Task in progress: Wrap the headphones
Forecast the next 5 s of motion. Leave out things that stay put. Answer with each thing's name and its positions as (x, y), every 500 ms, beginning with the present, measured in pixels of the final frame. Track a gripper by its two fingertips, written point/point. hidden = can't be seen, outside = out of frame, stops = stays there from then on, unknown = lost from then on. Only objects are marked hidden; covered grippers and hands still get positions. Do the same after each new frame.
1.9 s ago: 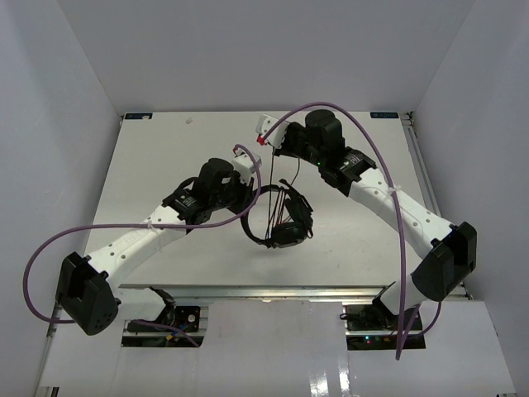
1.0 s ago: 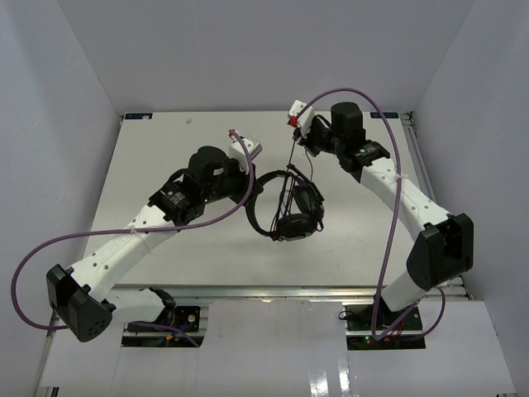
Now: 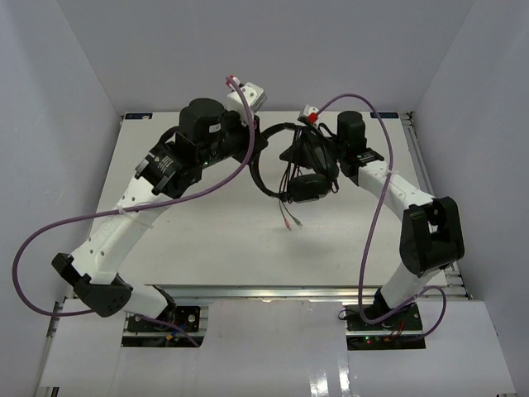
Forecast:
black wired headphones: (295, 163) (302, 112) (278, 87) (238, 88) (211, 98) (215, 137) (245, 180) (266, 195) (276, 203) (278, 201) (280, 190)
robot's left gripper: (266, 141)/(268, 142) (265, 91)/(268, 93) (233, 71)/(236, 72) (201, 78)/(203, 78) (167, 97)/(169, 97) (179, 135)/(181, 135) (222, 181)/(223, 181) (239, 185)/(241, 186) (253, 190)/(255, 191) (256, 186)/(257, 187) (255, 179)/(257, 180)
robot's right gripper: (280, 156)/(280, 156) (250, 175)/(251, 173) (246, 198)/(246, 197) (260, 208)/(260, 208) (283, 218)/(283, 218) (282, 173)/(282, 173) (266, 148)/(266, 148) (267, 139)/(267, 139) (279, 136)/(280, 135) (283, 142)/(283, 142) (295, 153)/(295, 152)

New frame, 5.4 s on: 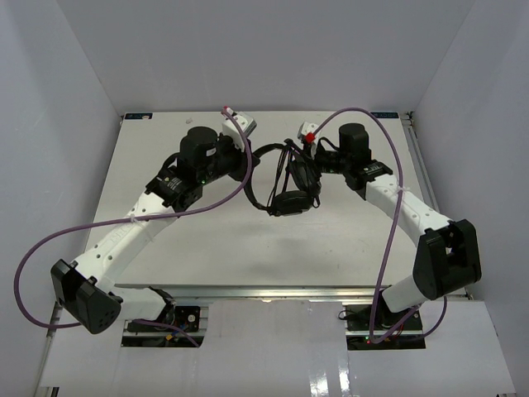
black wired headphones: (283, 179) (282, 181) (271, 193) (259, 197) (256, 195) (255, 192) (251, 186) (248, 177) (245, 171) (241, 164) (240, 162)
robot's left gripper: (258, 158)/(259, 159) (254, 160)/(255, 161) (243, 193)/(245, 193) (228, 195)/(230, 195) (232, 197)/(234, 196) (232, 196)/(233, 195) (232, 192)/(233, 192) (228, 191)/(229, 190) (224, 176)/(225, 175) (209, 171)/(218, 168) (201, 173)/(222, 169)
robot's right gripper: (286, 169)/(286, 168) (280, 191)/(280, 190) (279, 208)/(279, 208) (272, 211)/(272, 211) (271, 212)/(272, 212) (269, 209)/(273, 209) (271, 205)/(278, 205) (274, 204)/(281, 204) (283, 203)/(290, 200) (288, 200)/(295, 193) (298, 200)/(307, 188)

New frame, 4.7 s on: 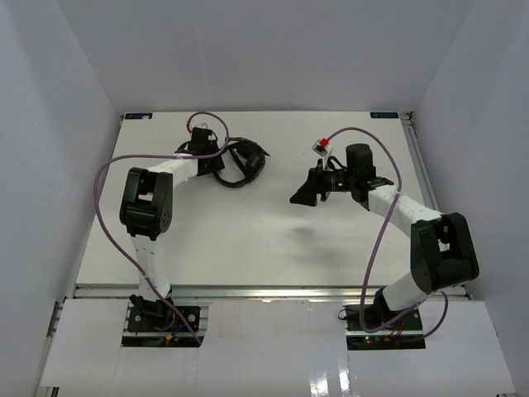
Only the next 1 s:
robot's left gripper: (207, 171)/(220, 167) (199, 171)/(222, 167) (202, 178)/(224, 184)
robot's right gripper: (290, 199)/(297, 191) (301, 200)/(312, 185) (324, 184)/(344, 169)

